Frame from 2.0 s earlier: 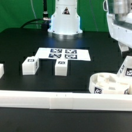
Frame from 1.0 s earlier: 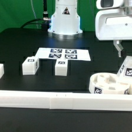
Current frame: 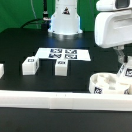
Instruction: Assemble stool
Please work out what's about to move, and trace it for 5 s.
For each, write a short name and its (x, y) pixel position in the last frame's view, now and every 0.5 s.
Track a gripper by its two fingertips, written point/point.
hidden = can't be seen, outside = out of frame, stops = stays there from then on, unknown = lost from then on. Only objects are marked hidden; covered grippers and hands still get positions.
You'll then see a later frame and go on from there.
white stool leg: (128, 71) (128, 72) (128, 72) (128, 72) (128, 72) (127, 72) (126, 73) (125, 73) (124, 74) (123, 73) (122, 72)
gripper: (126, 62)/outside (129, 63)/outside outside outside/(129, 61) (130, 67)/(129, 63) (127, 67)/(131, 63) (123, 66)/outside (120, 66)/outside (118, 66)/outside (117, 65)/(130, 65) (119, 64)/(128, 65)

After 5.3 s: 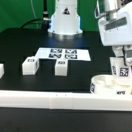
gripper: (122, 64)/(128, 65) (121, 63)/(130, 65) (122, 53)/outside (121, 53)/outside (122, 54)/outside (121, 59)/outside (122, 61)/outside (122, 66)/(127, 59) (124, 71)/(123, 63) (123, 70)/(123, 66) (121, 70)/(124, 66)

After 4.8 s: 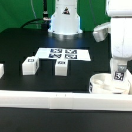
round white stool seat: (109, 86) (109, 86) (110, 86) (111, 87) (111, 87) (111, 87) (111, 87) (108, 85) (107, 82) (108, 82) (107, 83)
white stool leg: (119, 74) (120, 74) (123, 74) (125, 75) (125, 75) (125, 75) (126, 74) (123, 74) stops
gripper: (122, 70)/(123, 66) (119, 70)/(126, 67) (118, 70)/(131, 68) (119, 70)/outside (119, 69)/outside (122, 67)/outside (125, 67)/outside (125, 67)/(123, 69) (131, 67)/(124, 69) outside/(123, 69) (127, 50)/(114, 51)

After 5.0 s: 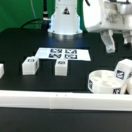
gripper: (127, 50)/(114, 51) (125, 47)/(115, 48) (110, 51)/(110, 52) (100, 52)/(105, 52) (83, 51)/(91, 51) (76, 54)/(99, 55) (71, 56)/(97, 55) (63, 59)/(90, 59) (50, 62)/(76, 63) (45, 65)/(70, 66) (48, 66)/(72, 67)

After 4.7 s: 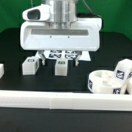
white stool leg: (61, 67) (61, 67) (61, 67) (61, 67) (62, 67) (64, 63) (72, 49) (72, 51) (76, 54) (82, 55) (89, 54)
gripper: (48, 66)/(72, 66) (50, 65)/(73, 66) (48, 67)/(70, 67) (50, 67)/(71, 68) (52, 68)/(68, 69) (57, 67)/(69, 67) (65, 52)/(76, 52) (65, 55)/(77, 56) (72, 53)/(85, 54) (77, 51)/(90, 51) (86, 46)/(100, 46)

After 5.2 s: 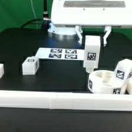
white stool leg: (92, 53) (95, 56) (98, 58) (100, 61) (101, 64) (100, 65) (98, 65) stops
gripper: (86, 45)/(100, 46) (92, 45)/(107, 45) (93, 48)/(107, 49) (94, 53)/(108, 54) (95, 56)/(108, 57) (94, 57)/(108, 58) (88, 49)/(115, 49) (87, 41)/(115, 42) (86, 45)/(113, 45) (84, 45)/(111, 45) (84, 49)/(111, 48)

